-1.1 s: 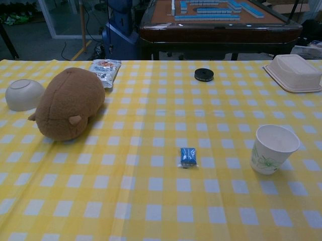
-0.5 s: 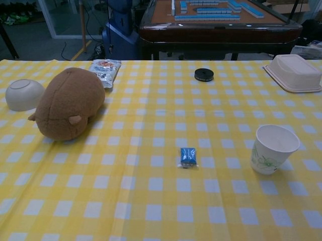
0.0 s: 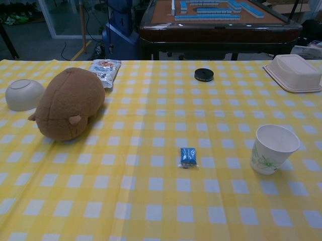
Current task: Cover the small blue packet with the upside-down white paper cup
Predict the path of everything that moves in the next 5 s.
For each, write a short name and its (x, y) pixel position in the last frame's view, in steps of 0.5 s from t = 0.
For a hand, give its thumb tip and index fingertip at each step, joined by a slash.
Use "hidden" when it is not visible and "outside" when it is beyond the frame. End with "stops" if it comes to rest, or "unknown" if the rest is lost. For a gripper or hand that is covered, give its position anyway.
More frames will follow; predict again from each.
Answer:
white paper cup: (273, 149) (273, 149) (273, 149) (273, 149) (273, 149) (275, 144) (265, 127) (251, 122) (241, 124) (236, 120) (236, 120)
five-fingered robot hand: outside (321, 152)/(293, 115) (302, 154)/(264, 116) (292, 160)/(254, 124) (281, 160)/(252, 132) (281, 152)/(272, 131) (274, 131)/(268, 110) (267, 123)/(249, 93) (273, 125)/(246, 83) (278, 122)/(248, 89) (261, 124)/(231, 97)

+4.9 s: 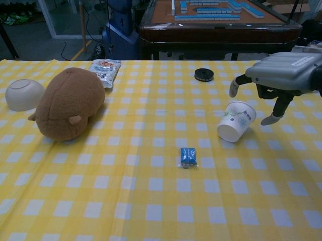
white paper cup: (236, 120) (236, 120) (236, 120) (236, 121) (229, 118) (206, 113) (190, 118) (188, 139) (188, 148) stops
five-fingered robot hand: (263, 123)/(232, 95) (255, 126)/(225, 102) (246, 133)/(216, 112) (242, 134)/(221, 119) (233, 131)/(214, 115) (209, 123)/(193, 101) (197, 120)/(184, 94) (197, 139)/(183, 114) (196, 149)/(180, 126) (206, 145)/(184, 113) (263, 134)/(242, 103)

